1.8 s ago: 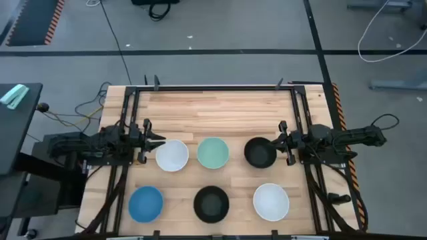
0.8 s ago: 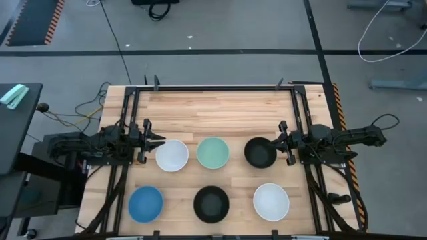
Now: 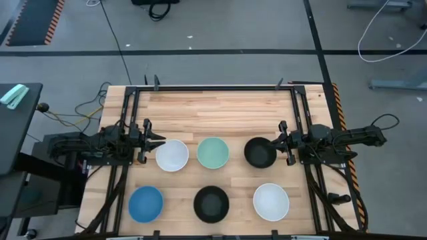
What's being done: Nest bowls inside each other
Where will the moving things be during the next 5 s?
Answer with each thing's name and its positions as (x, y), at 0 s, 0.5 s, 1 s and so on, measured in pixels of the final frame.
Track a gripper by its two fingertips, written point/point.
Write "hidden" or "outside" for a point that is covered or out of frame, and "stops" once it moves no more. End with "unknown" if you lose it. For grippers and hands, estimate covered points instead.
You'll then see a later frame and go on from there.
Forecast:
robot's right gripper: (266, 145)/(265, 144) (266, 145)/(265, 144) (266, 145)/(265, 144) (266, 145)/(266, 144) (271, 141)/(271, 140) (267, 133)/(267, 132) (267, 144)/(267, 144) (273, 147)/(274, 146) stops

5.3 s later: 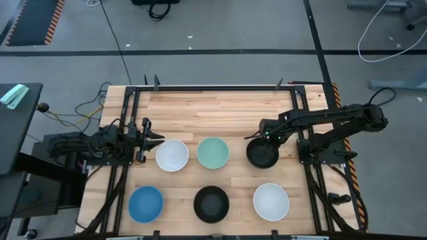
black bowl: (262, 153) (262, 153) (262, 153) (262, 153) (261, 152) (260, 151) (258, 150) (266, 171) (271, 194) (270, 206) (265, 202)
robot's right gripper: (271, 145)/(273, 143) (271, 143)/(274, 139) (270, 144)/(273, 140) (265, 147)/(268, 143) (265, 145)/(265, 145) (265, 143)/(265, 143) (262, 139)/(262, 139) (271, 157)/(271, 157) (276, 180)/(276, 180) (275, 191)/(275, 191) (270, 186)/(270, 186)

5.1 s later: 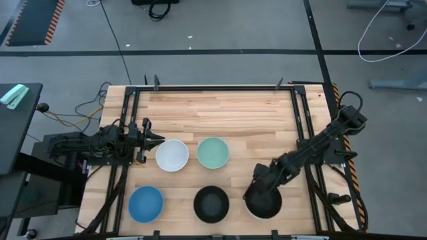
black bowl: (264, 201) (258, 177) (256, 174) (258, 177) (256, 178) (254, 177) (252, 176) stops
white bowl: (263, 201) (257, 179) (255, 176) (256, 177) hidden hidden hidden (251, 176) stops
robot's right gripper: (266, 184)/(266, 184) (262, 163)/(262, 163) (260, 159)/(260, 159) (261, 164)/(261, 164) (259, 165)/(259, 165) (257, 166)/(258, 163) (254, 165)/(255, 162) (256, 162)/(257, 159) (257, 161)/(258, 158) (254, 156)/(255, 153) (257, 159)/(257, 158)

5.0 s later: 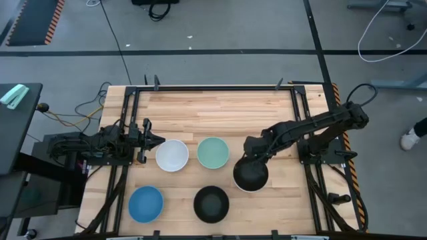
robot's left gripper: (166, 140)/(165, 141) (166, 140)/(165, 141) (166, 140)/(165, 141) (166, 140)/(165, 141) (166, 140)/(165, 141) (164, 129)/(164, 130) (160, 136)/(161, 137) (162, 136)/(163, 138) (165, 134)/(167, 137) (167, 134)/(169, 137) (169, 140)/(171, 143)
robot's right gripper: (257, 159)/(257, 158) (260, 156)/(260, 156) (257, 157)/(257, 157) (258, 159)/(258, 159) (254, 156)/(254, 155) (252, 147)/(253, 146) (256, 147)/(257, 146) (260, 146)/(260, 145) (262, 144)/(263, 143) stops

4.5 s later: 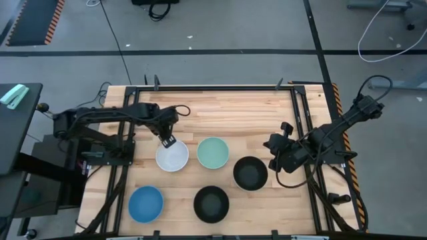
black bowl: (250, 173) (250, 173) (250, 173) (250, 173) (250, 173) (250, 173) (250, 174) (249, 174) (248, 174) (242, 175) (237, 175)
white bowl: (250, 174) (250, 174) (250, 174) (250, 174) (250, 174) (250, 174) (250, 174) (249, 174) (248, 175) (242, 175) (237, 176)
white bowl: (172, 155) (172, 156) (173, 157) (175, 157) (179, 155) (191, 147) (196, 151) (202, 155) (207, 159) stops
robot's left gripper: (167, 133)/(169, 136) (170, 140)/(172, 143) (171, 143)/(172, 146) (172, 146)/(172, 147) (176, 142)/(176, 142) (190, 133)/(190, 133) (198, 139)/(198, 140) (204, 143)/(204, 143) (208, 142)/(208, 142) stops
robot's right gripper: (264, 145)/(264, 144) (264, 145)/(265, 144) (264, 145)/(264, 144) (264, 145)/(264, 144) (264, 145)/(264, 144) (264, 145)/(265, 144) (273, 153)/(274, 152) (270, 165)/(270, 165) (262, 173)/(262, 173) (252, 167)/(252, 167) (245, 159)/(245, 159)

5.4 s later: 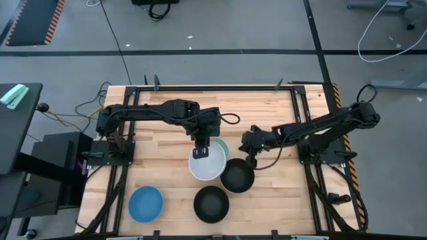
black bowl: (238, 175) (238, 175) (238, 175) (239, 176) (243, 178) (243, 179) (241, 178) (230, 177) (220, 174) (215, 173) (215, 173)
white bowl: (238, 176) (238, 176) (238, 176) (239, 177) (243, 179) (243, 179) (241, 179) (230, 177) (220, 175) (215, 174) (215, 174)
white bowl: (207, 161) (213, 164) (218, 167) (221, 170) (220, 172) (220, 167) (219, 163) (216, 167) (213, 173) stops
mint green bowl: (213, 153) (213, 153) (213, 153) (213, 153) (213, 153) (213, 153) (212, 153) (210, 151) (206, 147) stops
robot's left gripper: (209, 146)/(209, 147) (217, 150)/(217, 150) (224, 152)/(224, 152) (224, 158)/(224, 158) (223, 158)/(223, 159) (223, 154)/(223, 155) (221, 147)/(221, 147) (219, 152)/(219, 153) (217, 158)/(217, 158) stops
robot's right gripper: (239, 149)/(239, 148) (245, 138)/(245, 137) (251, 127)/(251, 126) (256, 133)/(256, 133) (264, 160)/(264, 160) (262, 182)/(262, 182) (256, 190)/(256, 190) (244, 182)/(244, 182) (236, 177)/(236, 177) (234, 172)/(234, 172) (249, 159)/(249, 159)

